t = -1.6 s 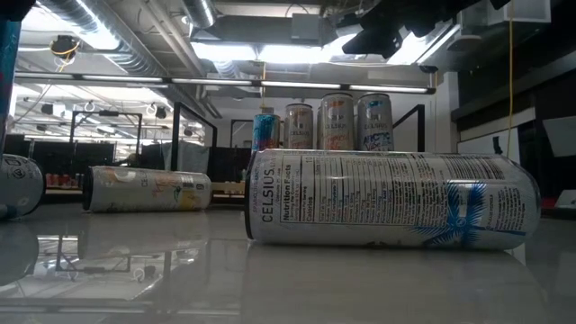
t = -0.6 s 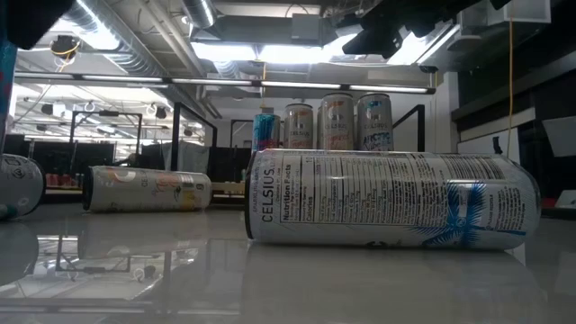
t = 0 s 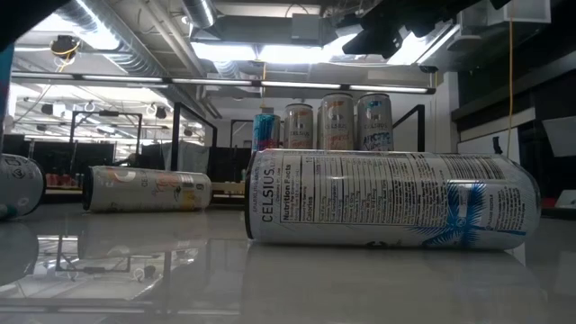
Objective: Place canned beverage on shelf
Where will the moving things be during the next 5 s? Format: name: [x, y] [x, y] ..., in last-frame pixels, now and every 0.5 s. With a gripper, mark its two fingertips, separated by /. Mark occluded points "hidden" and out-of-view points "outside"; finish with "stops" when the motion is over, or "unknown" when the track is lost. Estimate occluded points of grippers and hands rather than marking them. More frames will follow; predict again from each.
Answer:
blue Red Bull can: [0, 92] [71, 106] [141, 119] [204, 131] [234, 133] [246, 137] [247, 150] [250, 155] stops
robot's left gripper: outside outside/[9, 56] [130, 76]/[162, 69] [205, 109]/[201, 101] [251, 110]/[234, 105] [258, 108]/[232, 102] [259, 128]/[232, 123] [267, 128]/[236, 124] [267, 129]/[235, 123] [255, 130]/[249, 120] [262, 129]/[260, 117]

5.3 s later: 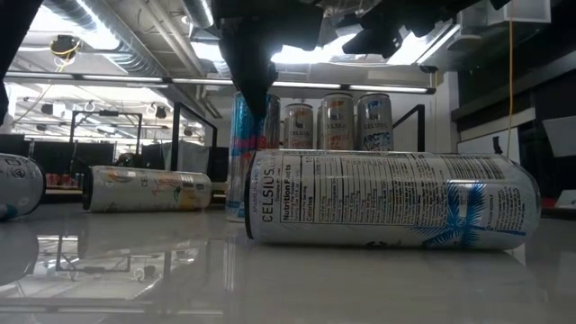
blue Red Bull can: [253, 157] [271, 141] [269, 143] [263, 151] [259, 158] stops
robot's left gripper: [261, 128]/[259, 119] [277, 112]/[277, 103] [277, 107]/[276, 100] [266, 116]/[267, 112] [264, 126]/[266, 122] [265, 128]/[266, 124] [264, 128]/[266, 124] [250, 127]/[253, 122] [236, 91]/[241, 80] [210, 51]/[216, 42] [156, 63]/[160, 58]
robot's right gripper: [361, 14]/[345, 41] outside/[356, 24] outside/[358, 25] outside/[358, 26] outside/[358, 26] outside/[359, 27] [378, 1]/[360, 30] [378, 1]/[360, 30] [379, 2]/[361, 31] stops

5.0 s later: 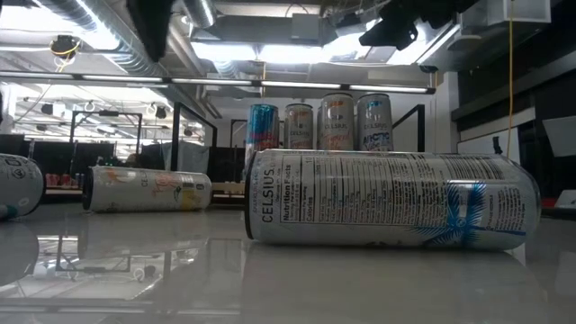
white Celsius Arctic Vibe can: [9, 186] [9, 186] [9, 186] [7, 188] [5, 189] [5, 189] [9, 187] [14, 185] [144, 170] [260, 128] [329, 111]
robot's left gripper: [156, 63]/[160, 58] [84, 99]/[91, 104] [8, 122]/[34, 130] outside/[2, 159] outside/[3, 161] outside/[0, 162] outside outside/[7, 211] [197, 167]/[225, 151] [298, 108]/[318, 93] [353, 81]/[370, 63]
robot's right gripper: [381, 5]/[362, 33] [381, 5]/[362, 33] [381, 5]/[362, 33] [381, 5]/[362, 33] [381, 5]/[362, 33] [381, 5]/[362, 33] [381, 5]/[362, 33] [381, 5]/[362, 33] [381, 5]/[362, 33] [381, 5]/[362, 33] [374, 19]/[361, 42]

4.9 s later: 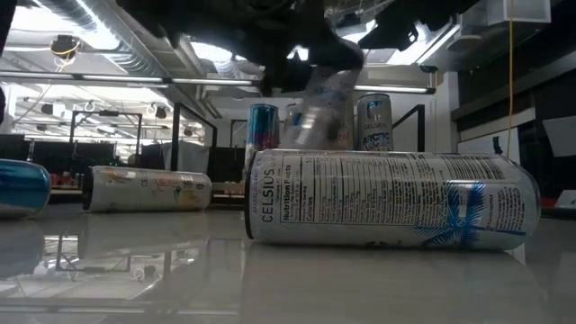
white Celsius Arctic Vibe can: [320, 106] [363, 131] [365, 145] [367, 156] stops
robot's left gripper: [341, 82]/[359, 65] [371, 101]/[388, 85] [370, 123]/[388, 110] [369, 123]/[390, 109] [367, 124]/[393, 107] [366, 118]/[394, 94] [365, 106]/[392, 79] [355, 58]/[380, 24] [372, 52]/[394, 20] [366, 13]/outside [365, 50]/[380, 24]
robot's right gripper: [376, 14]/[361, 38] [370, 17]/[362, 44] [369, 18]/[362, 45] [369, 18]/[362, 45] [369, 18]/[362, 45] [369, 19]/[362, 45] outside/[370, 30] outside/[397, 12] outside outside/[420, 5] outside/[417, 1]

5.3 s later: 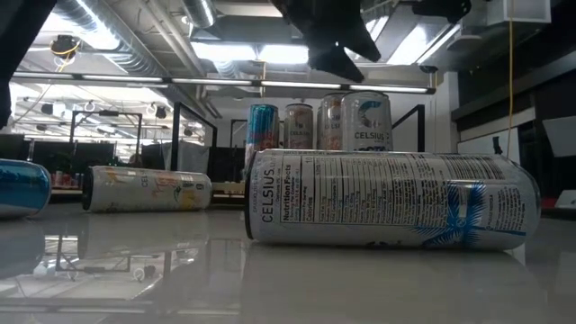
white Celsius Arctic Vibe can: [366, 158] [366, 158] [366, 158] [366, 158] [367, 158] [356, 125] [321, 72] [283, 55] [263, 76] [242, 98] [237, 117]
robot's left gripper: [364, 79]/[378, 58] [363, 103]/[378, 82] [363, 125]/[378, 108] [360, 125]/[380, 115] [362, 124]/[377, 116] [356, 97]/[368, 83] [317, 41]/[322, 23] [273, 25]/[277, 12] [247, 50]/[252, 44] [241, 83]/[245, 79] [246, 112]/[250, 107]
robot's right gripper: outside/[417, 2] outside/[419, 5] outside/[419, 6] outside/[419, 6] outside/[419, 6] outside/[419, 6] outside/[419, 6] outside/[419, 6] outside/[419, 6] outside/[418, 7] outside/[412, 18]

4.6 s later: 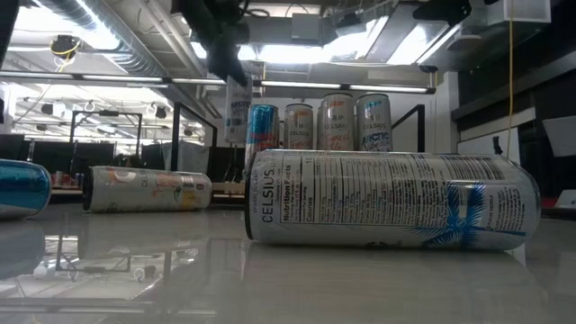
white Celsius Arctic Vibe can: [238, 103] [237, 120] [237, 138] [236, 148] stops
robot's left gripper: [243, 90]/[246, 85] [246, 115]/[250, 110] [241, 133]/[246, 129] [240, 134]/[244, 131] [237, 137]/[242, 133] [237, 136]/[242, 133] [237, 136]/[243, 133] [239, 135]/[245, 132] [239, 132]/[246, 129] [238, 105]/[245, 102] [243, 72]/[252, 62]
robot's right gripper: outside/[418, 8] outside/[412, 18] stops

